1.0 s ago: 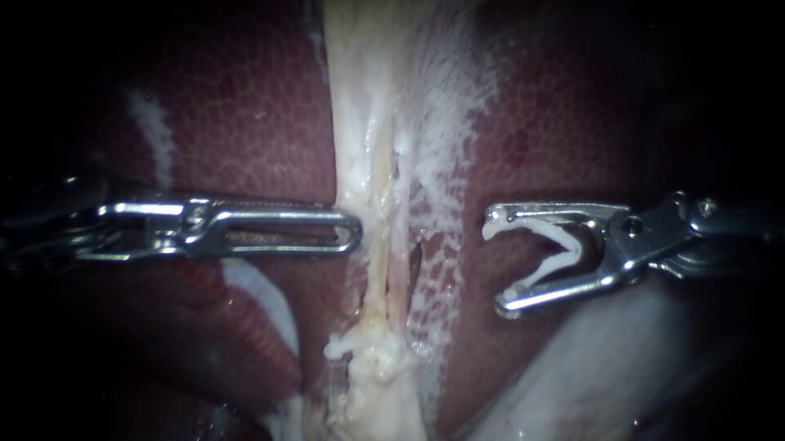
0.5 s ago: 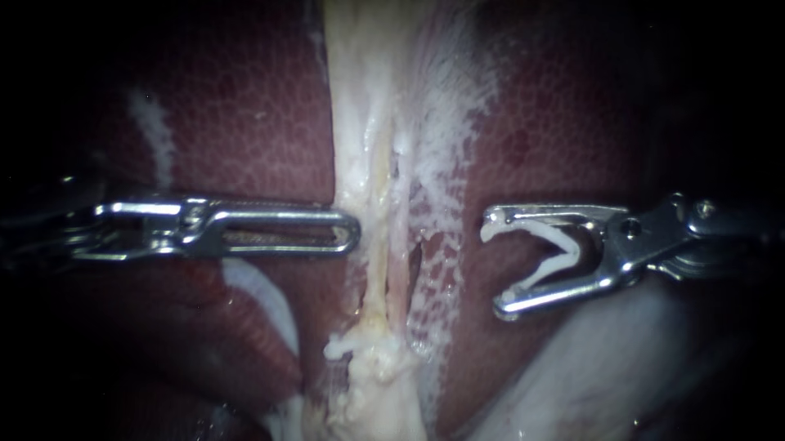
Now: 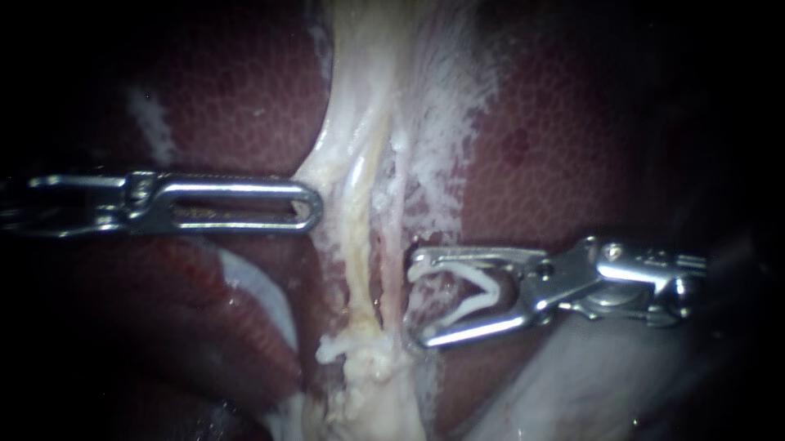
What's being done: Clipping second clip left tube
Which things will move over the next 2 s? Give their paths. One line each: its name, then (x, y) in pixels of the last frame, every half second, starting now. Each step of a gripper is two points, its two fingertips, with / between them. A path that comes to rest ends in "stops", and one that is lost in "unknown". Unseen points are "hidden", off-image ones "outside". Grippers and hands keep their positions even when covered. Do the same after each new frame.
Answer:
white surgical clip: (457, 294) (420, 315) (382, 336) (353, 344) (339, 345)
right gripper: (412, 256)/(417, 341) (376, 281)/(384, 362) (340, 305)/(351, 383) (309, 314)/(319, 390) (298, 318)/(306, 388)

